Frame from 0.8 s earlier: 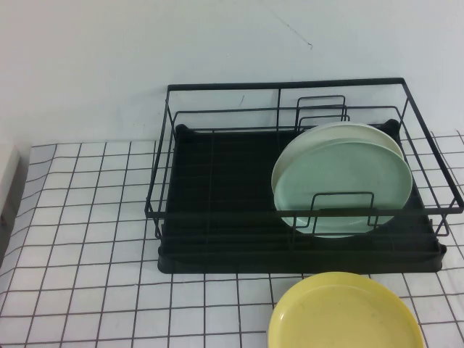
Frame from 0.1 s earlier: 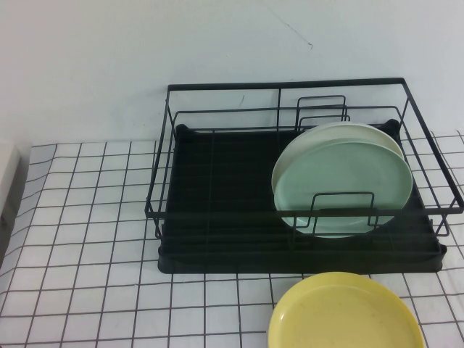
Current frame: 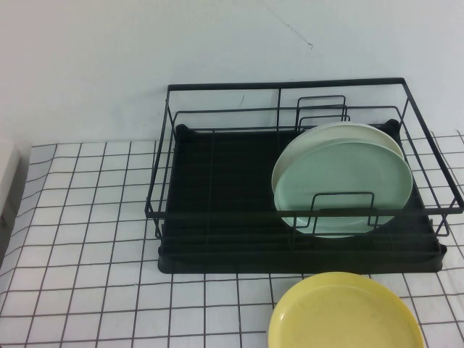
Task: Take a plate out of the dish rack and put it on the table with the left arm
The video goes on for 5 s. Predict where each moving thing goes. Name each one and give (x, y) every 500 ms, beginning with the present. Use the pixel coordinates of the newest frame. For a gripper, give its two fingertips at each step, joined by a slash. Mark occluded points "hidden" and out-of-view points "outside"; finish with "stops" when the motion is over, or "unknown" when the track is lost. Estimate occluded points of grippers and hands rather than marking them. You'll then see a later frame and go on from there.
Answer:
mint green plate: (343, 189) (343, 189) (343, 189) (343, 189) (343, 189) (343, 189) (343, 189) (343, 189) (343, 189) (345, 184) (356, 162)
robot's left gripper: outside outside outside outside (74, 290)/(74, 290) (208, 188)/(208, 188) (305, 154)/(307, 157) (320, 140)/(332, 164) (319, 142)/(331, 165) (323, 143)/(326, 149) (332, 55)/(336, 59)

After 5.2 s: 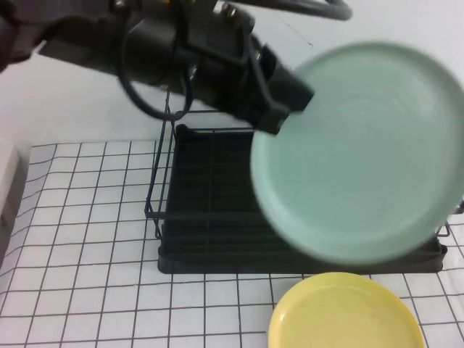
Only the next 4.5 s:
mint green plate: (360, 153) (355, 236) (350, 319) (346, 328) (344, 331) stops
robot's left gripper: (311, 82)/(316, 85) (311, 277)/(315, 281) (324, 280)/(328, 282) (303, 274)/(320, 288) (311, 260)/(320, 269) (237, 231)/(237, 232) (129, 321)/(129, 321) (102, 297)/(102, 297) outside outside

